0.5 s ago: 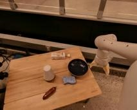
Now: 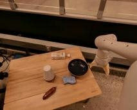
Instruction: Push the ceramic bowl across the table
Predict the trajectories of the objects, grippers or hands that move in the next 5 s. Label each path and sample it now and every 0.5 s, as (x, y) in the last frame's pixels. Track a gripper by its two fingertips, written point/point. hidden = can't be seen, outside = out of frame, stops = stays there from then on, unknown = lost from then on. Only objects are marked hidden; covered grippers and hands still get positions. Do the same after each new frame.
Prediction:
robot's right gripper: (92, 69)/(108, 75) (92, 69)/(108, 75) (92, 69)/(108, 75) (92, 70)/(106, 75) (94, 72)/(101, 75) (94, 75)/(96, 75) (92, 76)/(94, 77) (89, 78)/(90, 78) (86, 80)/(87, 80) (84, 82)/(85, 82) (81, 84)/(83, 84)

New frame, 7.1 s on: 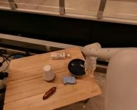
robot's right gripper: (88, 75)/(89, 75) (87, 77)/(88, 78) (84, 78)/(85, 78) (87, 76)/(88, 77) (93, 74)/(94, 75) (90, 76)/(91, 76) (87, 77)/(89, 77) (94, 75)/(95, 76) (93, 75)/(95, 76) (90, 76)/(91, 77) (87, 74)/(88, 75)

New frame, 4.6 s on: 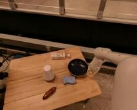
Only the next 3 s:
black ceramic bowl: (78, 68) (76, 66) (74, 65) (73, 64) stops
robot's right gripper: (89, 76)/(90, 77) (86, 73)/(87, 74) (83, 74)/(84, 75) (80, 74)/(81, 74) (79, 73)/(80, 73) (77, 75)/(78, 75) (76, 77)/(77, 77)

